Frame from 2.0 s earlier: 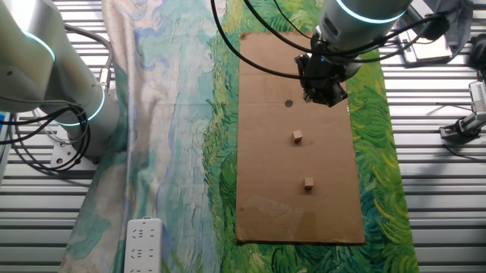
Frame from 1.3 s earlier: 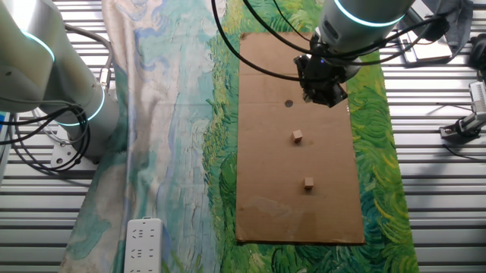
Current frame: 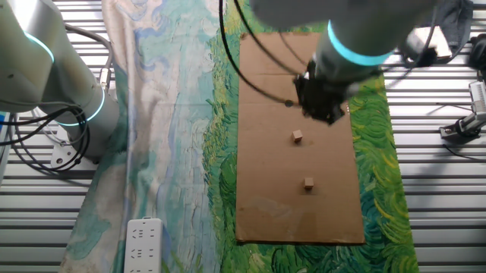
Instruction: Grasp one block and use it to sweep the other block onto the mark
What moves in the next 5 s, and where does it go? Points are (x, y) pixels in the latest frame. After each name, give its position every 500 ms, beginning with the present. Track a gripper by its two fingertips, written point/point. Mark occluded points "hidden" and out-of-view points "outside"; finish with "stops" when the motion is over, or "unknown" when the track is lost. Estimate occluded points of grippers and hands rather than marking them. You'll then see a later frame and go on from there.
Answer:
gripper: (307, 116)/(307, 116) (311, 143)/(311, 143) (314, 170)/(314, 170) (315, 175)/(315, 175) (310, 175)/(310, 175) stops

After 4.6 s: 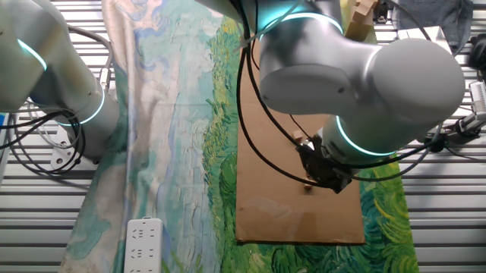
gripper: (311, 176)/(311, 176) (311, 176)/(311, 176) (310, 176)/(310, 176) (311, 176)/(311, 176) (311, 176)/(311, 176) (311, 176)/(311, 176) (311, 176)/(311, 176) (309, 176)/(312, 176) (298, 179)/(323, 183) (297, 183)/(322, 186) (301, 186)/(317, 188)

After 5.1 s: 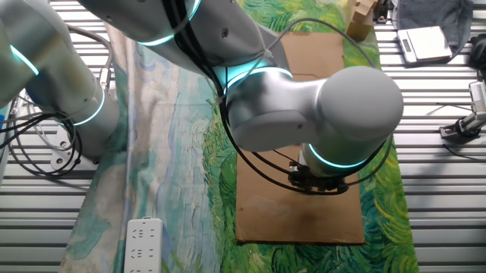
gripper: (301, 185)/(318, 187) (305, 183)/(313, 185) (306, 183)/(313, 184) (306, 183)/(313, 184) (306, 183)/(313, 184) (306, 183)/(313, 184) (306, 183)/(313, 184) (306, 184)/(313, 184) (306, 184)/(313, 183) (305, 184)/(312, 183) (298, 178)/(305, 178)

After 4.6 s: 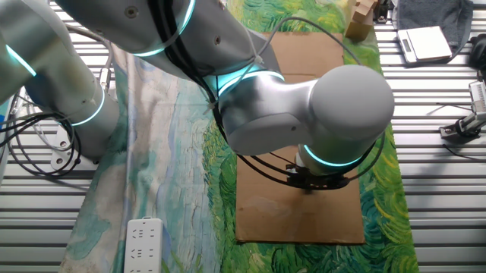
small wooden block: (309, 183) hidden (300, 162) (300, 155) (302, 142) (305, 133) (306, 130) (305, 131) stops
gripper: (305, 183)/(312, 183) (297, 177)/(304, 177) (295, 167)/(302, 166) (296, 154)/(303, 154) (297, 144)/(303, 144) (301, 131)/(307, 131) (302, 130)/(308, 130) (301, 131)/(308, 131) (299, 133)/(305, 133) stops

